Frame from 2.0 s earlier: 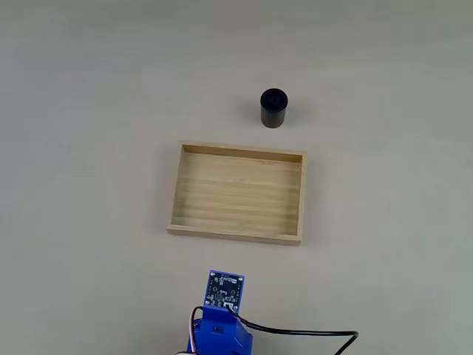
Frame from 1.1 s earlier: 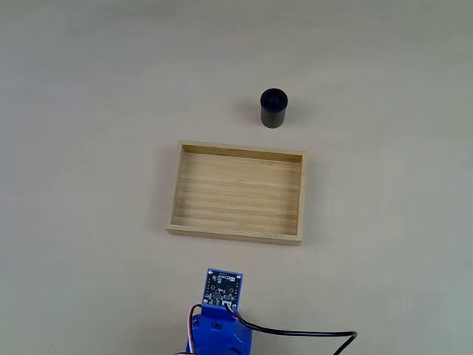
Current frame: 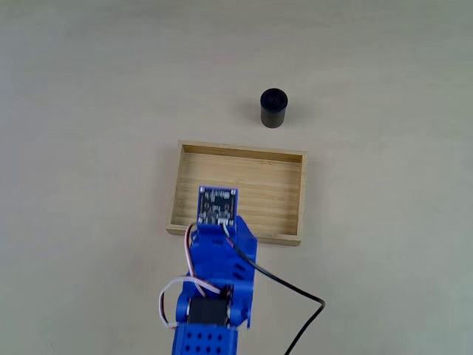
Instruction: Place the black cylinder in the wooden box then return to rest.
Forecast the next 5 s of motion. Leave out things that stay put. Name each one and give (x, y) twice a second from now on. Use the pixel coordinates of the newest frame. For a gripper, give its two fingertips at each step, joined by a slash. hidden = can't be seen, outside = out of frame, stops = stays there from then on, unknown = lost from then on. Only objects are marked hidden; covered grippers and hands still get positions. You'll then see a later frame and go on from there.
blue robot gripper: (228, 214)/(239, 216) (232, 173)/(259, 177) (242, 144)/(274, 148) (251, 120)/(287, 124) (258, 114)/(294, 119) (260, 109)/(298, 114) (260, 105)/(298, 111) (261, 103)/(299, 107) (263, 100)/(299, 104) (266, 100)/(296, 104) (261, 102)/(288, 106)

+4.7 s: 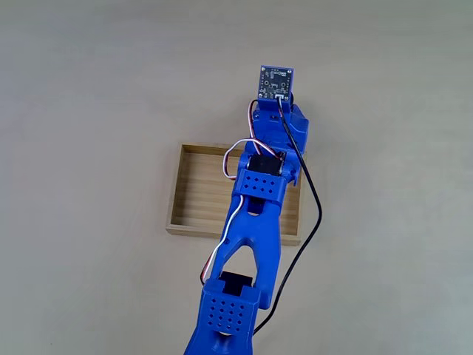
black cylinder: (279, 108) (269, 109) (259, 110) (248, 119) (238, 165) (234, 192) hidden hidden hidden hidden hidden
blue robot gripper: (268, 101)/(294, 105) (256, 103)/(285, 106) (245, 105)/(275, 108) (234, 116)/(265, 118) (224, 162)/(255, 164) (223, 191)/(252, 194) (227, 193)/(255, 196) (227, 188)/(256, 191) (228, 184)/(257, 187) (220, 181)/(257, 185) (213, 175)/(257, 178)

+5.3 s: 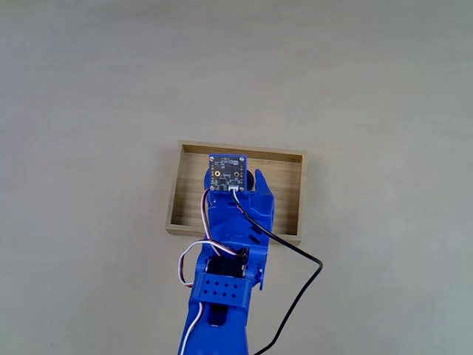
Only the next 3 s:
blue robot gripper: (209, 169)/(258, 169) (200, 179)/(246, 182) (211, 223)/(244, 225) (221, 266)/(241, 269) (230, 304)/(239, 306) (230, 313)/(238, 315) (229, 317)/(236, 319)

